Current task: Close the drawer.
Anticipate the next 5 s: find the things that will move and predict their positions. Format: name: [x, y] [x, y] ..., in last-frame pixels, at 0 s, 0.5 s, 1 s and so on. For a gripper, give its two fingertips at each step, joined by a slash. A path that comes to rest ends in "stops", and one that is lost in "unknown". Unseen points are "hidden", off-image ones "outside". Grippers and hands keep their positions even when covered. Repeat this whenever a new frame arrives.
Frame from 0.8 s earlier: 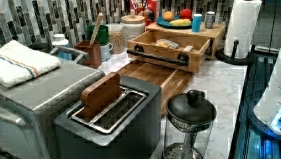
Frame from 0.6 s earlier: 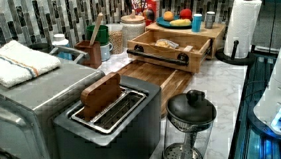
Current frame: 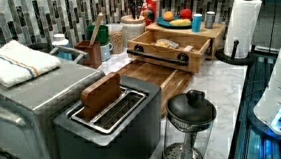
wooden drawer with black handle: [169, 49] [169, 49] [169, 49] [169, 49] [169, 49] [170, 49] [172, 47] [175, 45] [178, 43] [180, 41] [181, 40]
black robot gripper: [134, 19]/[138, 19] [123, 26]/[138, 25] [125, 41]/[133, 40] [127, 56]/[130, 55] [131, 74]/[133, 73] [150, 78]/[152, 78] [163, 71]/[165, 71] [163, 66]/[165, 65] [164, 60]/[165, 60] [165, 57]/[166, 56] [166, 55]/[168, 54]

